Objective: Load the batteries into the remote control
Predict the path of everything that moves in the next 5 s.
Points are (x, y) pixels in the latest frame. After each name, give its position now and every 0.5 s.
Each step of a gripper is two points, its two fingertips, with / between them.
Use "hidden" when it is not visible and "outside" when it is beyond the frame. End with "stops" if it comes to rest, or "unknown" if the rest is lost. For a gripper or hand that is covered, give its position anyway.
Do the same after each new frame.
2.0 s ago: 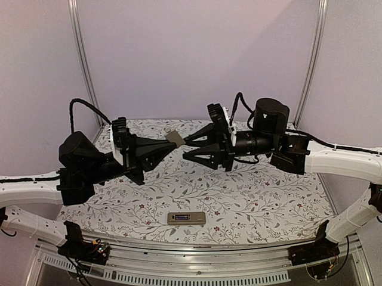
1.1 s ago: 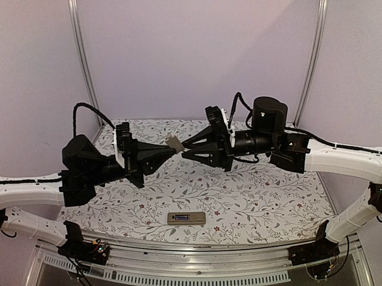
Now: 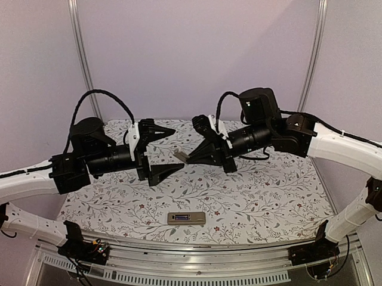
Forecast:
grey battery cover: (182, 156) (183, 169) (184, 169) (186, 166) (183, 155) (177, 138) (177, 135) (178, 137) (179, 138) (180, 139) (180, 143)
robot's left gripper: (174, 132)/(184, 165) (183, 160)/(184, 172) (187, 165)/(187, 172) (186, 168)/(187, 171) (184, 152)/(184, 154) (174, 134)/(174, 135) (174, 133)/(174, 133) (176, 135)/(176, 136) (177, 136)/(177, 137) (177, 137)/(178, 138) (174, 132)/(180, 145)
robot's right gripper: (187, 161)/(187, 161) (189, 174)/(189, 174) (189, 174)/(189, 173) (189, 173)/(189, 172) (195, 174)/(194, 155) (185, 161)/(192, 131) (176, 145)/(182, 127) (177, 142)/(180, 131) (178, 142)/(181, 131) (179, 143)/(181, 134) (180, 146)/(182, 138)

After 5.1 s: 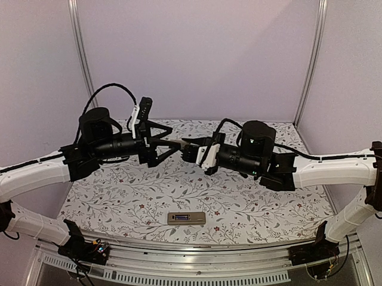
grey battery cover: (180, 144) (183, 149) (184, 172) (185, 196) (187, 201) (186, 199) (186, 197) (185, 195) (184, 195) (184, 194) (177, 187)
robot's left gripper: (171, 130)/(180, 145) (160, 125)/(169, 157) (163, 160)/(167, 191) (165, 190)/(167, 214) (174, 189)/(176, 211) (180, 194)/(181, 209) (182, 188)/(183, 204) (183, 193)/(184, 205) (183, 194)/(184, 203) (183, 194)/(183, 201) (175, 187)/(176, 194)
robot's right gripper: (180, 149)/(182, 141) (185, 156)/(185, 149) (187, 181)/(187, 175) (187, 202)/(187, 197) (190, 206)/(189, 201) (189, 204)/(187, 199) (189, 203)/(187, 198) (188, 201)/(186, 195) (188, 201)/(187, 195) (188, 203)/(186, 191) (195, 211)/(193, 193)

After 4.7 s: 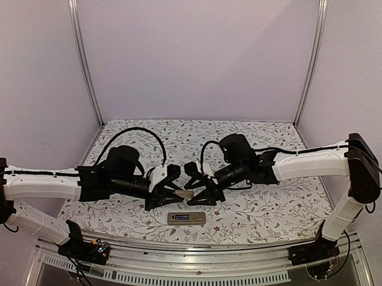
grey battery cover: (184, 194) (173, 184) (164, 177) (170, 183) (181, 193) (188, 203) (198, 208) (201, 210) stops
grey remote control: (186, 218) (186, 218) (186, 218) (192, 217) (203, 213) stops
robot's left gripper: (183, 193)/(183, 200) (169, 182)/(170, 189) (161, 176)/(163, 183) (166, 181)/(168, 187) (181, 193)/(182, 199) (185, 201)/(186, 207) (199, 209)/(201, 214) (200, 209)/(203, 214) (197, 210)/(200, 215) (194, 212)/(198, 217) (195, 214)/(198, 219)
robot's right gripper: (188, 204)/(185, 189) (194, 213)/(193, 196) (194, 226)/(193, 210) (200, 222)/(198, 211) (214, 217)/(210, 207) (215, 217)/(209, 195) (235, 153)/(244, 141) (248, 153)/(255, 154) (246, 148)/(265, 144) (235, 165)/(251, 164) (230, 198)/(242, 197)

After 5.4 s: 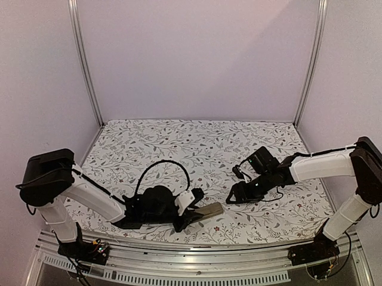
robot's right gripper: (227, 202)/(238, 201) (225, 204)/(235, 204) (223, 206)/(232, 206) (222, 206)/(231, 206) (221, 206)/(229, 205) (220, 206)/(229, 206) (213, 209)/(226, 206) (220, 208)/(225, 188) (216, 220)/(212, 199) (207, 219)/(204, 204) (205, 218)/(203, 207)

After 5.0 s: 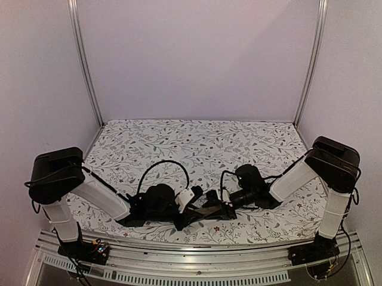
robot's left gripper: (199, 211)/(202, 216) (199, 211)/(202, 216) (198, 210)/(203, 218) (190, 209)/(196, 220) (184, 212)/(191, 222) (184, 212)/(190, 221) (186, 212)/(190, 218) (187, 215)/(190, 219) (188, 215)/(190, 219) (189, 214)/(191, 218) (191, 213)/(193, 217)
robot's right gripper: (205, 218)/(203, 208) (204, 216)/(202, 208) (204, 215)/(202, 209) (204, 216)/(202, 209) (203, 215)/(201, 207) (203, 216)/(201, 207) (206, 216)/(201, 193) (215, 218)/(210, 196) (215, 217)/(211, 198) stops

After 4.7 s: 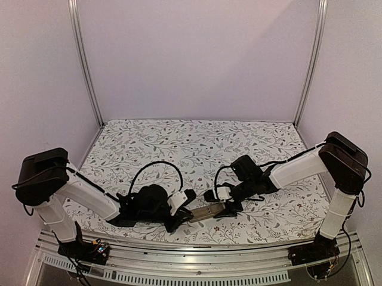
robot's left gripper: (190, 213)/(192, 217) (192, 213)/(194, 217) (193, 214)/(195, 218) (191, 213)/(195, 220) (186, 211)/(189, 217) (184, 212)/(187, 218) (183, 215)/(187, 221) (184, 214)/(189, 220) (186, 213)/(190, 220) (188, 209)/(192, 216) (188, 209)/(192, 215)
robot's right gripper: (215, 216)/(211, 199) (215, 216)/(211, 199) (215, 216)/(210, 199) (215, 216)/(210, 199) (214, 216)/(209, 199) (206, 192)/(205, 186) (200, 199)/(200, 199) (202, 211)/(202, 211) (201, 211)/(201, 211) (200, 209)/(200, 209) (215, 200)/(213, 182)

